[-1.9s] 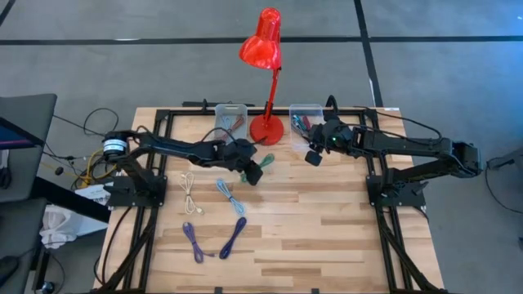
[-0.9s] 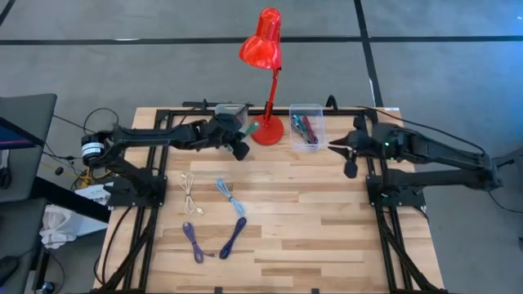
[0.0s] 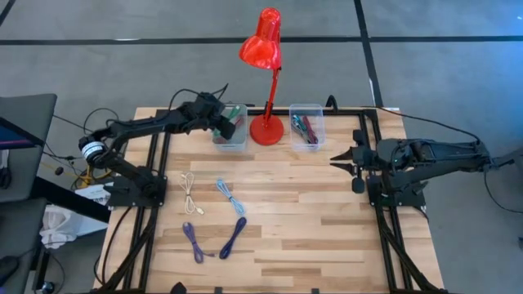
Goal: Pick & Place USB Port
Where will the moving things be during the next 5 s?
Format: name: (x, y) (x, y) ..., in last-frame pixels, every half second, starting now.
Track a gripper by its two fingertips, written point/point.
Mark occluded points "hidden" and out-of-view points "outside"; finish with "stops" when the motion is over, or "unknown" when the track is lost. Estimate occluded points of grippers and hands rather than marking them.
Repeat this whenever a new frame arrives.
green coiled cable: (226, 122) (227, 123) (232, 126) (235, 128) stops
robot's left gripper: (228, 120)/(228, 120) (229, 118)/(230, 119) (233, 121)/(235, 123) (237, 153)/(238, 156) (235, 167)/(236, 168) (221, 165)/(221, 166) (208, 174)/(208, 174) (206, 173)/(206, 173) (198, 164)/(198, 164) (193, 173)/(193, 173) (186, 179)/(187, 179)
robot's right gripper: (331, 164)/(331, 160) (331, 163)/(331, 160) (330, 162)/(331, 159) (333, 155)/(334, 152) (334, 150)/(335, 147) (334, 147)/(335, 143) (336, 141)/(337, 138) stops

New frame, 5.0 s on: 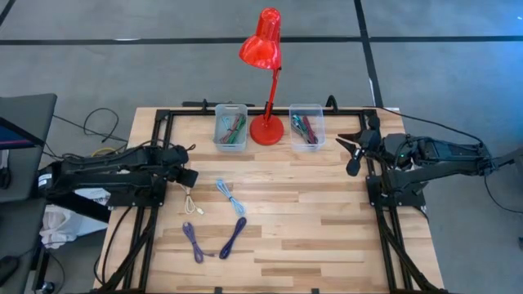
white coiled cable: (189, 194) (189, 194) (189, 194) (189, 194) (187, 194) (196, 182) (210, 152) (220, 128) (225, 124) (228, 126) (229, 128)
robot's left gripper: (186, 179)/(187, 179) (184, 180)/(188, 181) (183, 182)/(187, 183) (185, 182)/(189, 183) (187, 182)/(188, 182) (200, 169)/(200, 169) (211, 141)/(211, 141) (220, 119)/(220, 119) (223, 110)/(223, 110) (230, 116)/(230, 116) (232, 117)/(232, 117)

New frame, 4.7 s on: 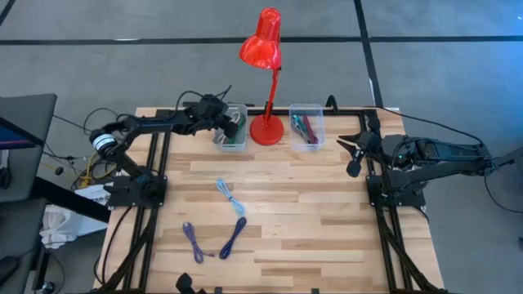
robot's left gripper: (231, 119)/(231, 119) (233, 114)/(234, 114) (240, 116)/(242, 118) (238, 140)/(238, 143) (238, 170)/(238, 172) (238, 176)/(238, 178) (233, 180)/(233, 183) (231, 185)/(230, 191) (230, 188)/(229, 197) stops

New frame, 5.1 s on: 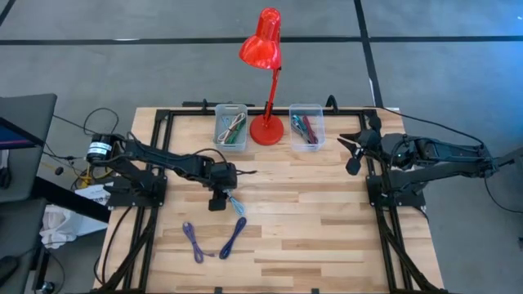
light blue coiled cable: (230, 198) (233, 194) (235, 190) (237, 169) (234, 137) (232, 124) (232, 121) stops
robot's left gripper: (229, 189)/(228, 197) (228, 191)/(227, 197) (228, 194)/(228, 194) (232, 172)/(232, 173) (229, 138)/(229, 138) (227, 120)/(227, 120) (229, 124)/(229, 124) (229, 121)/(230, 122) (231, 121)/(234, 124) (231, 113)/(234, 116) (236, 167)/(236, 170)

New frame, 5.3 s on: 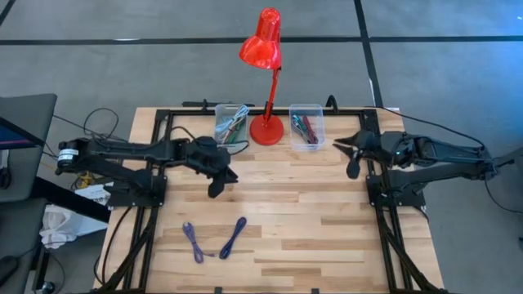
dark purple coiled cable: (233, 238) (233, 238) (233, 238) (233, 238) (233, 238) (233, 238) (233, 238) (228, 234) (240, 211) (254, 182) (261, 166)
robot's left gripper: (237, 178)/(237, 181) (237, 182)/(237, 185) (236, 206)/(237, 211) (238, 213)/(240, 220) (238, 217)/(241, 223) (239, 218)/(242, 225) (240, 218)/(242, 225) (241, 221)/(241, 222) (255, 203)/(255, 203) (264, 171)/(264, 171) (267, 153)/(267, 154)
robot's right gripper: (333, 144)/(335, 141) (310, 158)/(311, 155) (308, 155)/(309, 151) (308, 154)/(309, 151) (308, 154)/(309, 151) (308, 154)/(309, 151) (308, 154)/(309, 151) (308, 154)/(309, 151) (308, 154)/(309, 150) (300, 157)/(300, 154) (281, 168)/(281, 164)

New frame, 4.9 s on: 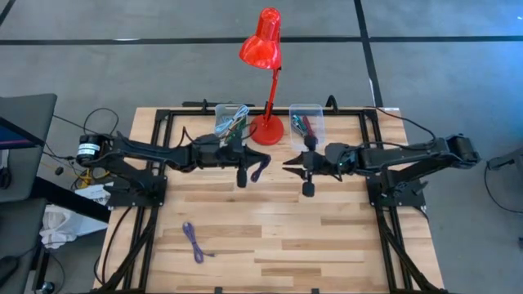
dark purple coiled cable: (261, 167) (263, 159) (263, 159) (262, 158) (265, 155) (275, 144) (294, 125) (299, 123) (302, 125) (304, 127) (306, 128)
robot's left gripper: (267, 157)/(267, 157) (267, 147)/(267, 147) (267, 146)/(267, 147) (267, 147)/(267, 148) (267, 146)/(267, 147) (259, 137)/(259, 139) (255, 141)/(256, 143) stops
robot's right gripper: (283, 167)/(283, 164) (269, 168)/(271, 159) (261, 169)/(263, 156) (261, 159)/(262, 155) (264, 154)/(264, 154) (275, 143)/(275, 143) (292, 123)/(292, 123) (309, 111)/(309, 111) (306, 118)/(306, 118) (302, 122)/(302, 122) (301, 123)/(303, 120)

